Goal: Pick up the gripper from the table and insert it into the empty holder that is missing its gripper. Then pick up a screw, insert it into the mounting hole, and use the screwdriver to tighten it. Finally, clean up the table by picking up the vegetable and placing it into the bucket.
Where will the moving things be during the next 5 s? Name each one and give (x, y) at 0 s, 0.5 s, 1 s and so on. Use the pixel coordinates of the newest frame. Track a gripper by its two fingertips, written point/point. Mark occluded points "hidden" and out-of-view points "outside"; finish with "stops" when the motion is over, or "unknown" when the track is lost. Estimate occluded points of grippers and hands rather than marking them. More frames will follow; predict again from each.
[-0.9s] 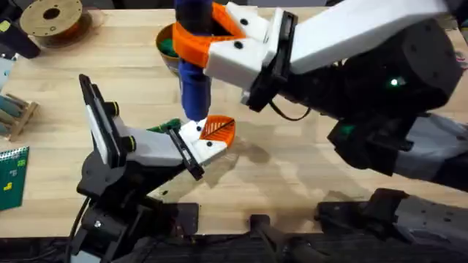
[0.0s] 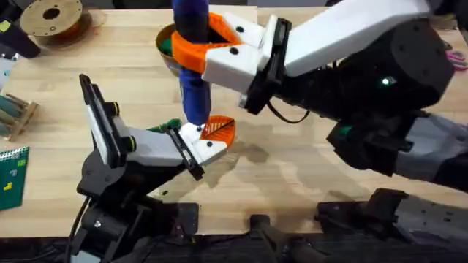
blue electric screwdriver: (195, 60) (195, 60) (195, 60) (205, 43) (268, 28) hidden hidden hidden hidden hidden hidden
left gripper: (233, 118)/(235, 121) (233, 118)/(235, 121) (233, 118)/(235, 121) (233, 118)/(235, 121) (233, 118)/(235, 121) (233, 118)/(235, 121) (233, 118)/(235, 122) (228, 113)/(240, 127) (213, 99)/(244, 128) (177, 98)/(208, 128) (144, 105)/(170, 141)
right gripper: (173, 42)/(186, 21) (173, 42)/(186, 21) (173, 42)/(187, 21) (186, 25)/(201, 8) (254, 30)/(269, 13) (300, 63)/(312, 38) (304, 93)/(315, 58) (288, 94)/(308, 53) (281, 79)/(306, 47) stops

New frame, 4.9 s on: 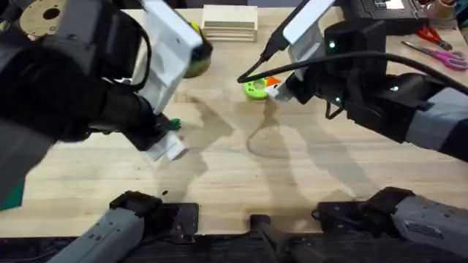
green toy vegetable: (163, 129) (163, 129) (163, 129) (163, 129) (163, 130) (162, 132) (163, 113) (165, 62) (169, 23) (178, 34) (184, 41)
left gripper: (143, 104)/(170, 142) (147, 107)/(170, 139) (149, 108)/(170, 138) (150, 111)/(171, 140) (152, 114)/(170, 139) (156, 122)/(167, 139) (159, 108)/(167, 119) (162, 60)/(170, 72) (165, 23)/(175, 36) (167, 27)/(183, 47) (168, 30)/(187, 53)

